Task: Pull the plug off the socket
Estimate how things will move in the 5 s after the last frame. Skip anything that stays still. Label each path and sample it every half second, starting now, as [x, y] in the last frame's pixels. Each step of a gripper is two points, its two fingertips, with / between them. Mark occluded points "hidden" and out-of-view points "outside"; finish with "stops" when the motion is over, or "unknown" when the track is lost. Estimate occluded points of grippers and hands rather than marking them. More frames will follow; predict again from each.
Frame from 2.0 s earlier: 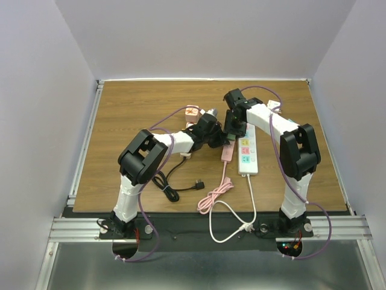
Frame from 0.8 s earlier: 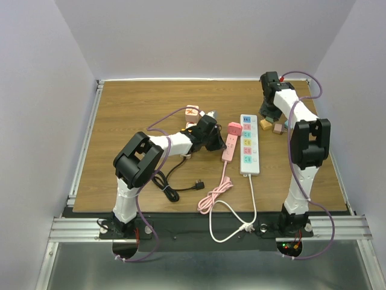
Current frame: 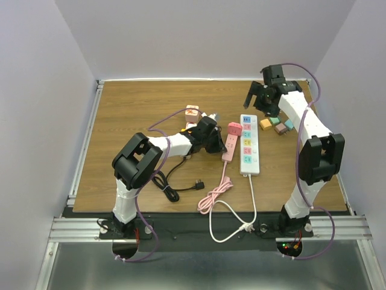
coral pink plug: [235, 128] [235, 128] [235, 128] [234, 130] [235, 133] [236, 137] [235, 138] [232, 134] [228, 129] [229, 134] hidden
pink power strip: [230, 144] [230, 144] [230, 144] [229, 144] [229, 146] [227, 149] [228, 150] [225, 145] [221, 140] [222, 144] [222, 144]
white power strip with colourful sockets: [249, 145] [249, 145] [249, 145] [254, 146] [257, 146] stops
small orange plug: [265, 124] [265, 124] [265, 124] [269, 126] [273, 127] hidden hidden hidden hidden [274, 127] hidden
robot's left gripper: [227, 150]/[227, 150] [227, 150]/[227, 150] [227, 150]/[227, 150] [228, 148]/[228, 148] [228, 144]/[228, 144] [231, 141]/[231, 141] [229, 144]/[229, 144] [217, 134]/[217, 134] [218, 138]/[218, 138] [222, 139]/[222, 139] [219, 141]/[219, 141]
robot's right gripper: [247, 108]/[265, 115] [228, 121]/[247, 122] [227, 123]/[242, 119] [229, 125]/[231, 125] [231, 130]/[238, 129] [229, 134]/[232, 134] [231, 133]/[234, 133] [220, 116]/[223, 116] [224, 120]/[226, 120] [228, 127]/[230, 127] [260, 98]/[263, 99]

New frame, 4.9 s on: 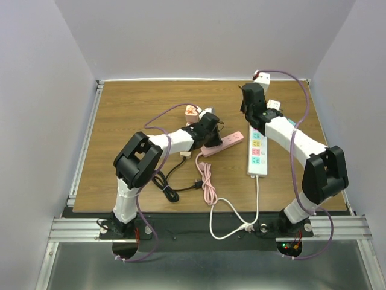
beige power strip with red sockets: [189, 135] [189, 135] [189, 135] [189, 135] [189, 135] [190, 135] [193, 137] stops
pale pink cube adapter: [192, 113] hidden [192, 113] [192, 113] [192, 113] [193, 113] [198, 116] [201, 118] [202, 118] stops
yellow cube adapter: hidden [187, 138] [187, 138] [187, 138] [187, 138] [190, 138] [197, 142] [202, 143] [204, 144] stops
white charger plug: hidden [193, 129] [193, 129] [193, 129] [193, 129] [196, 130] [203, 133] [206, 135] [207, 136] stops
robot's left gripper: [221, 143]/[221, 143] [221, 126]/[221, 126] [191, 115]/[191, 115] [169, 128]/[169, 128] [168, 136]/[168, 136] [169, 141]/[169, 141] [175, 134]/[175, 134] [190, 134]/[197, 133] [192, 132]/[196, 131] [188, 134]/[199, 133] [193, 134]/[199, 133]
robot's right gripper: [249, 101]/[252, 102] [279, 113]/[282, 114] [256, 102]/[275, 107] [195, 98]/[213, 99] [184, 110]/[202, 111] [185, 118]/[198, 120] [192, 123]/[203, 124] [189, 124]/[199, 125] [191, 123]/[201, 125] [190, 124]/[199, 126] [193, 124]/[201, 127]

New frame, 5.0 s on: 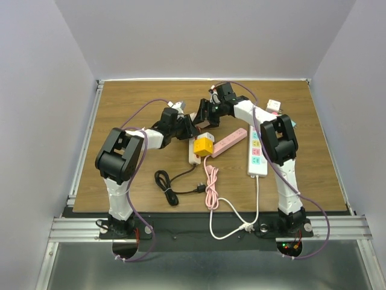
beige power strip with red sockets: [195, 138] [198, 137] [196, 138] [190, 137] [186, 136] [185, 136] [184, 137] [182, 137] [182, 138] [184, 139] [187, 136]
pale pink cube adapter: [204, 119] [212, 119] [215, 118] [219, 110] hidden [241, 115] [239, 119] hidden [239, 119] [239, 119] hidden
yellow cube adapter: [203, 146] [204, 148] [202, 148] [196, 145] [193, 144] [192, 144] [192, 144] [191, 145] [191, 145] [194, 145] [198, 140]
white charger plug: [206, 138] [210, 140] [207, 140] [202, 138] [198, 137] [197, 137] [197, 137] [193, 137] [193, 136] [194, 136] [195, 131]
robot's left gripper: [193, 134]/[199, 133] [199, 132]/[205, 132] [195, 135]/[201, 134] [187, 133]/[192, 131] [185, 133]/[191, 131] [184, 133]/[189, 132] [183, 134]/[189, 132] [181, 134]/[187, 132] [181, 135]/[186, 132] [179, 137]/[185, 134] [184, 132]/[189, 129]
robot's right gripper: [193, 124]/[201, 127] [205, 122]/[212, 127] [198, 124]/[207, 128] [227, 100]/[236, 105] [234, 104]/[245, 108] [237, 118]/[249, 119] [222, 107]/[240, 110] [190, 144]/[203, 147] [184, 148]/[197, 152] [184, 150]/[192, 152] [195, 142]/[202, 145]

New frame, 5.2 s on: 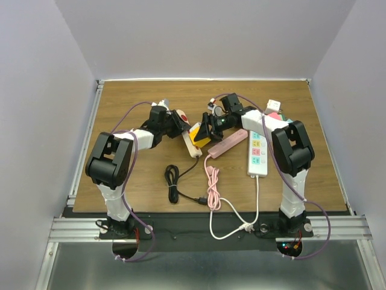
beige power strip with red sockets: [188, 134] [183, 137] [181, 136] [177, 138] [178, 140] [180, 143] [180, 145] [180, 146] [180, 148] [184, 152] [183, 151]
yellow cube adapter: [200, 137] [196, 139] [207, 126] [218, 114] [220, 118] [210, 118] hidden [204, 117] stops
white charger plug: [196, 129] [191, 134] [190, 133] [188, 136] [189, 139] [190, 143] [189, 145] hidden hidden hidden hidden
robot's left gripper: [184, 131]/[189, 127] [178, 136]/[184, 133] [174, 134]/[180, 132] [174, 134]/[180, 132] [177, 138]/[183, 136] [179, 137]/[184, 135] [183, 140]/[186, 139] [184, 141]/[187, 139] [183, 145]/[187, 144] [186, 150]/[190, 148] [186, 148]/[190, 146]
robot's right gripper: [195, 140]/[202, 144] [188, 146]/[197, 148] [207, 123]/[212, 129] [211, 111]/[222, 114] [215, 125]/[226, 126] [210, 124]/[226, 120] [188, 158]/[199, 144] [185, 162]/[195, 146] [183, 157]/[187, 152] [189, 159]/[193, 154] [187, 159]/[190, 154]

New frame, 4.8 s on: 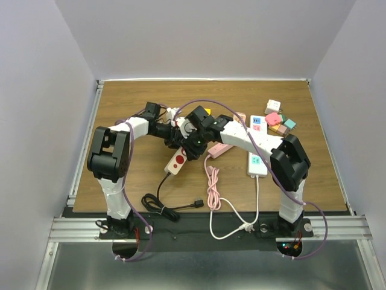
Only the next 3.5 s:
beige power strip with red sockets: [183, 151] [182, 150] [173, 152] [163, 142] [158, 134] [161, 134] stops
white charger plug: hidden hidden [204, 126] hidden [228, 127] stops
robot's left gripper: [187, 149]/[190, 147] [185, 147]/[189, 145] [178, 149]/[182, 149] [160, 138]/[165, 136] [159, 131]/[164, 129] [157, 130]/[169, 124] [156, 111]/[169, 108] [146, 99]/[161, 99]
robot's right gripper: [189, 158]/[193, 153] [188, 157]/[191, 153] [200, 135]/[204, 130] [231, 129]/[238, 127] [226, 130]/[232, 129] [216, 126]/[234, 124] [231, 118]/[252, 119] [253, 127]/[275, 131]

